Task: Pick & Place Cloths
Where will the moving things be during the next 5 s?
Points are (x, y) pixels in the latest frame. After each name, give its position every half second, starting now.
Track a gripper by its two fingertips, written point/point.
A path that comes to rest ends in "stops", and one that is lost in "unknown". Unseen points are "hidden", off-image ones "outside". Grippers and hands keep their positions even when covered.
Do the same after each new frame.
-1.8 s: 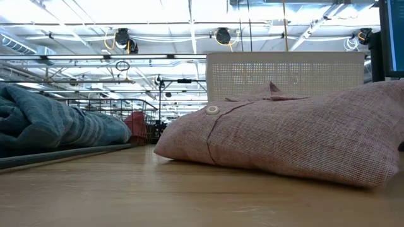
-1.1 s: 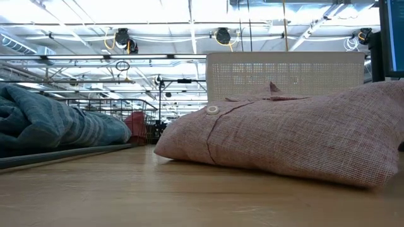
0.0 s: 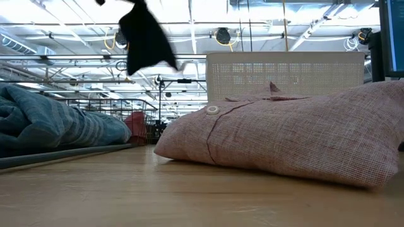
black cloth: (145, 42) (136, 62) (130, 84) (123, 100) (112, 104) (101, 108) (100, 110) (99, 112) (98, 113) (98, 114) (97, 119)
robot's left gripper: (147, 3)/(147, 3) (142, 35)/(142, 35) (145, 50)/(145, 50) (114, 69)/(114, 69) (111, 71)/(112, 71) (93, 73)/(102, 74) (108, 71)/(117, 69) (102, 74)/(105, 74) (87, 99)/(89, 100) (99, 98)/(101, 99) (101, 110)/(103, 110)

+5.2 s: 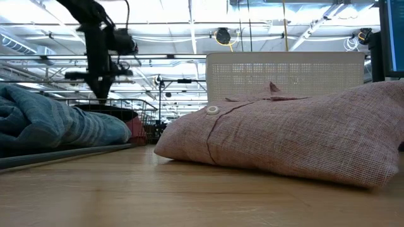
blue denim garment: (54, 121) (54, 121) (54, 121) (54, 121) (54, 121) (54, 121) (54, 121) (52, 122) (50, 122) (52, 119) (51, 91)
robot's left gripper: (103, 104)/(105, 104) (120, 45)/(122, 43) (117, 27)/(118, 26) (122, 58)/(123, 56) (119, 69)/(135, 59) (95, 92)/(116, 91) (80, 105)/(97, 114) (71, 120)/(81, 138) (71, 145)/(76, 154) (78, 131)/(79, 133) (73, 79)/(75, 79)

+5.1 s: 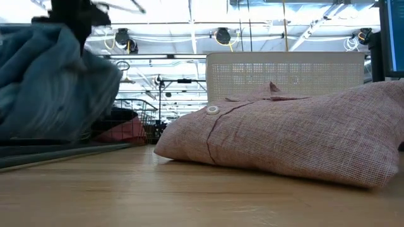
blue denim garment: (50, 85) (108, 26) (158, 0) hidden hidden hidden (252, 49) (259, 65) (265, 81) (265, 81) hidden
robot's left gripper: (74, 66)/(75, 66) outside outside outside outside outside (246, 23)/(247, 23) (255, 36)/(256, 36) (260, 60)/(260, 61) (259, 60)/(262, 60) (255, 19)/(262, 16)

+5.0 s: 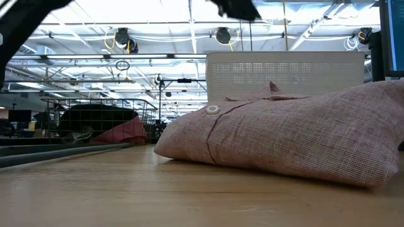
pink buttoned shirt: (294, 134) (294, 134) (294, 134) (294, 134) (294, 134) (294, 134) (294, 134) (295, 134) (297, 136) (299, 137) (249, 115)
robot's left gripper: (255, 19)/(262, 16) outside outside outside outside outside outside outside outside outside outside
robot's right gripper: outside outside outside outside outside outside outside (203, 58)/(222, 81) (199, 143)/(224, 147) (238, 178)/(255, 177) (265, 198)/(268, 198)

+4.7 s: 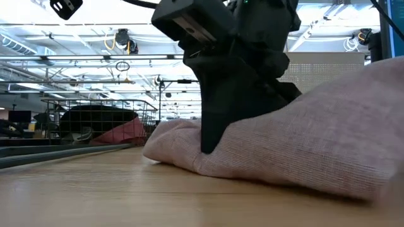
pink buttoned shirt: (300, 137) (215, 99) (131, 61) (154, 41) (205, 25) (256, 9) (274, 22) (284, 41) (294, 60) hidden hidden
robot's right gripper: (251, 193)/(264, 191) (235, 167)/(236, 168) outside outside outside outside outside (280, 28)/(281, 28) (289, 30)/(289, 30) (278, 44)/(278, 44) (255, 81)/(255, 81)

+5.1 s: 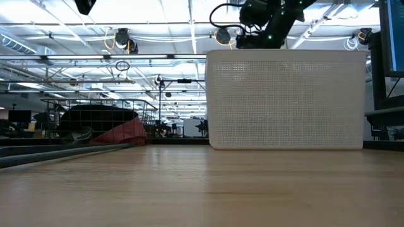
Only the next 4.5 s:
robot's left gripper: outside outside outside outside outside outside (103, 20)/(100, 16) (101, 23)/(99, 19) (102, 23)/(99, 19) (102, 29)/(99, 24)
robot's right gripper: (251, 80)/(251, 80) (245, 69)/(249, 71) (257, 6)/(260, 15) outside outside outside (310, 14)/(310, 15) (325, 5)/(325, 5) (337, 14)/(337, 14) (327, 44)/(327, 44)

